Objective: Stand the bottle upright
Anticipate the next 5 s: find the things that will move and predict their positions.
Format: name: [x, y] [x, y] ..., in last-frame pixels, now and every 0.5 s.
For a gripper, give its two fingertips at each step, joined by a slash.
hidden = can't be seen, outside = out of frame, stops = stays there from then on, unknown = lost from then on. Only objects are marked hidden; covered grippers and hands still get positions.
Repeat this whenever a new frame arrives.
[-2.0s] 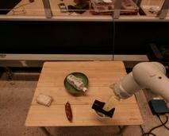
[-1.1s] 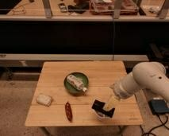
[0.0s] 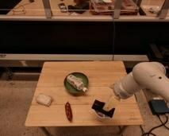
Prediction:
robot's right gripper: [111, 89]/[106, 108] [111, 89]/[106, 108] [110, 78]/[102, 95] [109, 71]/[99, 86] [100, 76]/[92, 92] [89, 83]/[83, 100] [89, 83]/[82, 99] [88, 84]/[80, 99] [87, 87]/[80, 100] [85, 89]/[82, 94] [86, 89]/[85, 90]

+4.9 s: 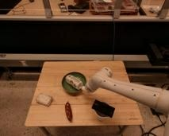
small clear plastic bottle: [75, 83] [73, 83] [80, 78] [87, 73] [97, 80] [105, 86] [98, 90] [96, 89] [99, 88] [101, 88] [103, 90]
robot's right gripper: [86, 90]/[85, 91] [84, 87]/[83, 88] [89, 76]/[88, 81] [103, 71]/[102, 77] [115, 72]/[117, 78] [119, 77]/[122, 84] [109, 82]/[112, 89] [105, 80]/[109, 86] [108, 75]/[112, 81] [109, 75]/[114, 81] [110, 79]/[115, 85]

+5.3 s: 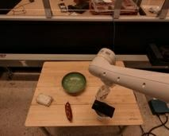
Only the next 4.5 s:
small clear plastic bottle: [103, 92] [99, 92] [96, 92] [95, 91] [95, 91] [97, 90] stops
robot's right gripper: [110, 81]/[115, 87] [105, 80]/[110, 86] [102, 79]/[107, 85] [101, 79]/[106, 84] [99, 77]/[107, 86] [97, 75]/[110, 88] [97, 75]/[110, 89] [99, 74]/[108, 89] [101, 73]/[107, 88] [101, 73]/[107, 88]

